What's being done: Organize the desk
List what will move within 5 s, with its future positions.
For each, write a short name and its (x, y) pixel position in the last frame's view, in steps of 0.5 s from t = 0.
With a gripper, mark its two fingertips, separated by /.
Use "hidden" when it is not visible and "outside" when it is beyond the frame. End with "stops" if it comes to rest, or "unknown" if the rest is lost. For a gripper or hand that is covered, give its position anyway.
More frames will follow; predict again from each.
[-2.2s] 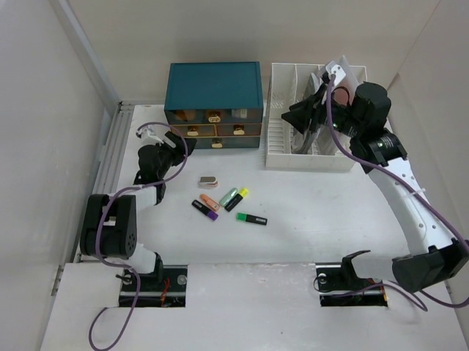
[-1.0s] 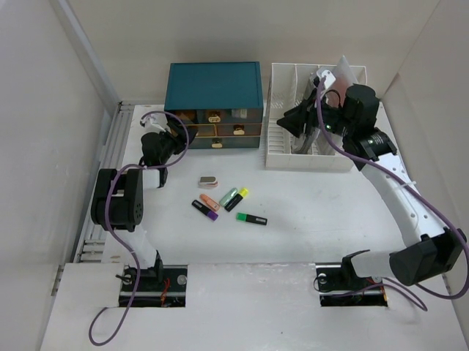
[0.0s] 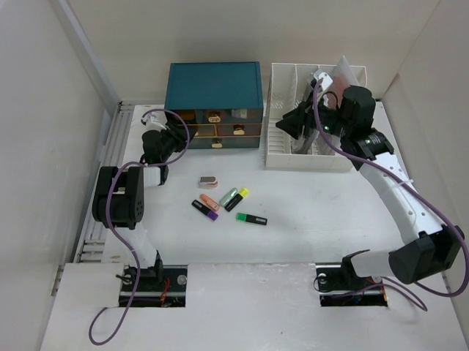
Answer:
robot's left gripper: (190, 133)/(194, 129) (190, 139)/(193, 136) (190, 148)/(194, 145) (187, 156)/(199, 146) (174, 134)/(193, 126) (149, 158)/(178, 155) (145, 158)/(174, 155) (141, 158)/(170, 155) stops
robot's right gripper: (276, 123)/(282, 116) (276, 123)/(282, 117) (275, 125)/(281, 119) (272, 131)/(279, 122) (245, 170)/(248, 151) (225, 181)/(223, 168) (209, 183)/(208, 171) (209, 189)/(208, 178) (209, 188)/(209, 176) (209, 184)/(209, 178) (196, 163)/(196, 155)

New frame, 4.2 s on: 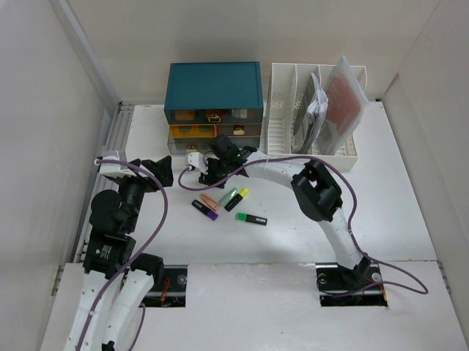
small stapler: hidden hidden (193, 132) hidden (203, 143) (204, 143) (204, 143) (204, 143) (205, 138) (205, 130) (205, 130)
robot's left gripper: (140, 158)/(169, 155) (138, 159)/(167, 155) (137, 159)/(167, 155) (137, 159)/(166, 155) (137, 159)/(166, 155) (138, 158)/(167, 154) (179, 157)/(182, 156) (195, 160)/(196, 160) (194, 141)/(195, 141) (192, 136)/(193, 135) (184, 151)/(201, 140)
robot's right gripper: (209, 187)/(210, 175) (208, 185)/(208, 179) (193, 147)/(194, 140) (197, 132)/(200, 126) (198, 132)/(201, 125) (197, 133)/(202, 125) (230, 145)/(243, 120) (260, 136)/(261, 136) (264, 141)/(264, 140) (264, 141)/(265, 140) (249, 156)/(262, 138)

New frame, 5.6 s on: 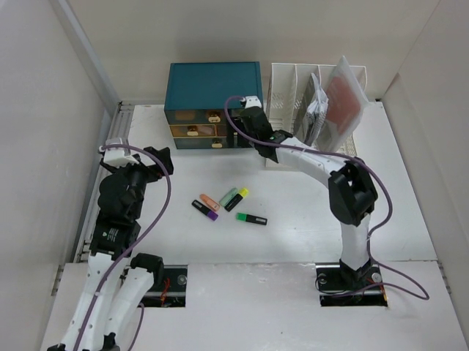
red drawer: (239, 129) (239, 129) (239, 129) (239, 129) (239, 135) (239, 139) stops
robot's right gripper: (228, 138)/(248, 136) (231, 131)/(247, 131) (234, 133)/(248, 134) (235, 134)/(244, 134) (235, 144)/(245, 143) (236, 155)/(247, 154) (226, 180)/(244, 167) (229, 207)/(224, 195) (235, 205)/(231, 199) (238, 203)/(236, 197) (236, 202)/(233, 195)

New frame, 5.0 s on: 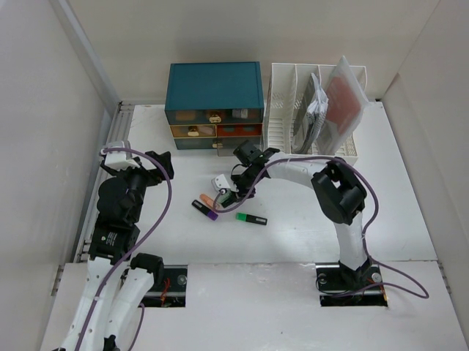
yellow-capped highlighter: (234, 198) (235, 186) (236, 156) (237, 137) stops
robot's right gripper: (236, 202)/(233, 196) (236, 203)/(234, 198) (226, 169)/(225, 162) (231, 134)/(233, 127) (237, 134)/(242, 121) (247, 204)/(244, 192) (244, 213)/(245, 202) (243, 215)/(245, 205) (238, 227)/(239, 217) (235, 221)/(238, 210) (232, 214)/(235, 199)

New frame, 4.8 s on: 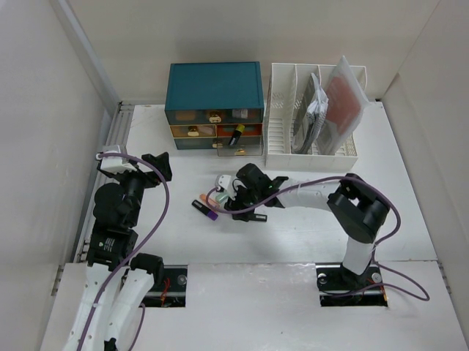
green-capped highlighter: (251, 217) (251, 217) (251, 218) hidden hidden (248, 215) hidden hidden (245, 147) hidden (245, 147)
robot's right gripper: (233, 218)/(237, 206) (234, 199)/(238, 175) (254, 214)/(256, 192) (256, 224)/(257, 203) (254, 221)/(255, 215) (247, 200)/(248, 194) (245, 132)/(248, 125) (248, 135)/(253, 123) (238, 154)/(238, 139) (231, 197)/(226, 187) (228, 198)/(223, 187)

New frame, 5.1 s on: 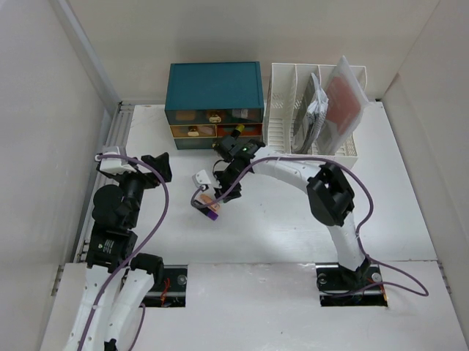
purple-capped highlighter: (204, 210) (204, 210) (204, 210) (203, 209) (203, 194) (204, 184) hidden hidden hidden hidden hidden
robot's right gripper: (224, 203)/(219, 193) (212, 219)/(207, 209) (207, 224)/(205, 212) (202, 218)/(202, 211) (204, 212)/(205, 206) (203, 165)/(204, 158) (240, 132)/(242, 125) (240, 140)/(245, 127) (238, 137)/(238, 137) (238, 157)/(238, 157) (247, 147)/(247, 147)

